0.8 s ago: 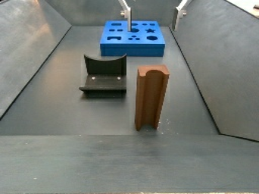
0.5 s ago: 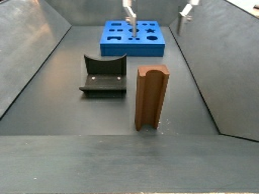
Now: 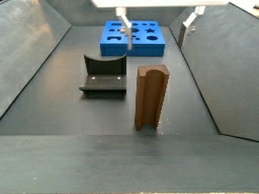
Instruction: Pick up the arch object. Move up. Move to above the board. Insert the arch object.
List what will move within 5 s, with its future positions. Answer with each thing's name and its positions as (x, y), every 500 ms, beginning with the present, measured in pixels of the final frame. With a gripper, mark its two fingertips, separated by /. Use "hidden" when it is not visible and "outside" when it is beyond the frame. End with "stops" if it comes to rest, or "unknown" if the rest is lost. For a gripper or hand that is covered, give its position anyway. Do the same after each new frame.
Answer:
brown arch block: (151, 96) (151, 96) (148, 96) (145, 95) (144, 86) (142, 78) (155, 60) (166, 35) (164, 13) (156, 4) (151, 2)
gripper: (134, 47)/(178, 46) (121, 69)/(168, 67) (135, 82)/(156, 81) (135, 81)/(156, 81) (133, 78)/(154, 78) (131, 62)/(153, 62) (142, 40)/(170, 42) outside outside outside outside

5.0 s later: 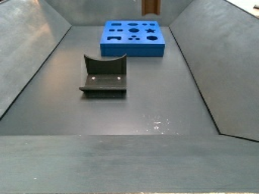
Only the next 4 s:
brown arch block: (151, 2) (148, 0) hidden hidden (132, 2) (124, 5) (116, 10) (111, 15) (115, 19)
gripper: outside outside outside outside outside outside outside outside (109, 8)/(121, 8)

